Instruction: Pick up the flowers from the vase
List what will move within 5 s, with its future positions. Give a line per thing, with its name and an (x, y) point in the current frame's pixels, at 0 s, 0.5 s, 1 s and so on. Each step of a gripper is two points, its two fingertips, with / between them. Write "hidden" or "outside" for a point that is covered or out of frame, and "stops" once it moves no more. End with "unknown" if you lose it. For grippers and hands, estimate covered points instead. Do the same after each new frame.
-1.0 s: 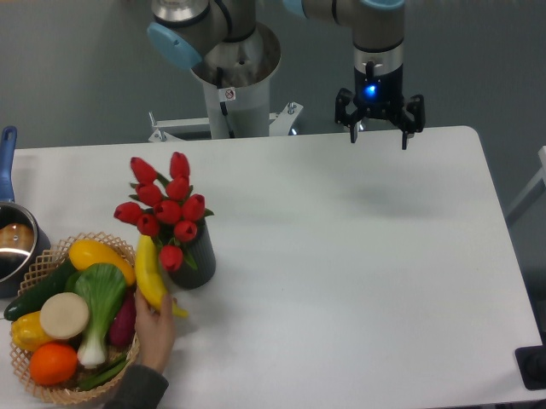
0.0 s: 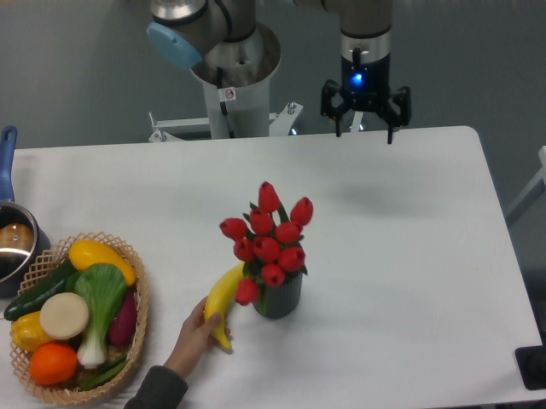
red tulip bouquet: (268, 245) (269, 246) (270, 246) (270, 246) (268, 246) (264, 246) (266, 250) (266, 237) (269, 212) (295, 190) (338, 170)
gripper: (389, 138)/(342, 132) (351, 156)/(304, 145) (297, 178)/(251, 156) (306, 220)/(260, 194) (314, 242)/(268, 214) (289, 262)/(251, 232) (271, 249)/(271, 249) (274, 243)/(274, 243) (268, 211)/(268, 211) (294, 190)/(294, 190) (323, 172)/(323, 172)

